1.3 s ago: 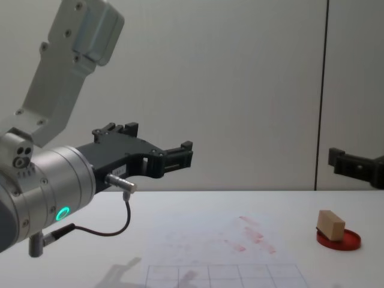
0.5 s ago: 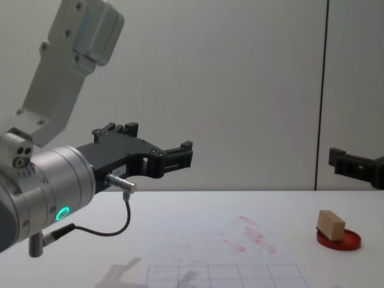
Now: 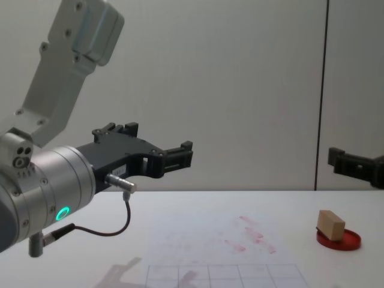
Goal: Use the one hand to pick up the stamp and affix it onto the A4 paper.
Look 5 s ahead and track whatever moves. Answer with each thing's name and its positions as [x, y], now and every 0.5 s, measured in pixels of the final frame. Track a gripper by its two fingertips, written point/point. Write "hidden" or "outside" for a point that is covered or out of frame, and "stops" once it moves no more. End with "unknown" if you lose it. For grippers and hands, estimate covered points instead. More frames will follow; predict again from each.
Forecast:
wooden stamp: [331, 226] [331, 226] [331, 226] [331, 226] [331, 226] [331, 226] [331, 226] [334, 225] [341, 223] [349, 221] [350, 221]
right gripper: [332, 156]/[383, 150] [336, 162]/[383, 157] [340, 169]/[383, 164] [342, 178]/[383, 174] [333, 200]/[377, 196] [322, 216]/[367, 210] [315, 221]/[353, 216] [321, 223]/[346, 221] [331, 221]/[351, 219] [341, 219]/[356, 217] [344, 218]/[356, 217]

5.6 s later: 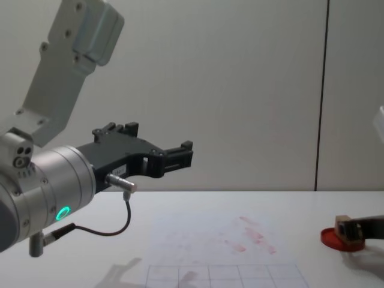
wooden stamp: [349, 231] [349, 235] [344, 219] [330, 189] [304, 152] [291, 176] [278, 201] [267, 225] [264, 245] [266, 250] [269, 239]
right gripper: [341, 229]/[354, 227] [340, 236]/[353, 233] [337, 222]/[350, 220] [323, 192]/[336, 190] [297, 155]/[309, 153] [284, 180]/[296, 177] [271, 205]/[284, 202] [260, 230]/[273, 226] [257, 252]/[270, 247] [259, 258]/[272, 254] [262, 248]/[275, 243]

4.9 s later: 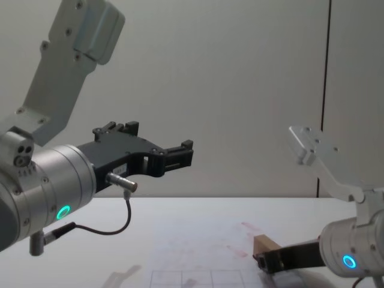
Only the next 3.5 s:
wooden stamp: [268, 251] [276, 190] [285, 128] [324, 111] [368, 139] [367, 174] [353, 205] [348, 226]
right gripper: [260, 260]/[273, 256] [269, 197]/[282, 193] [277, 134]/[290, 130] [316, 116]/[329, 113] [360, 143]/[371, 140] [359, 179]/[371, 175] [339, 204]/[362, 200] [325, 218]/[362, 213]

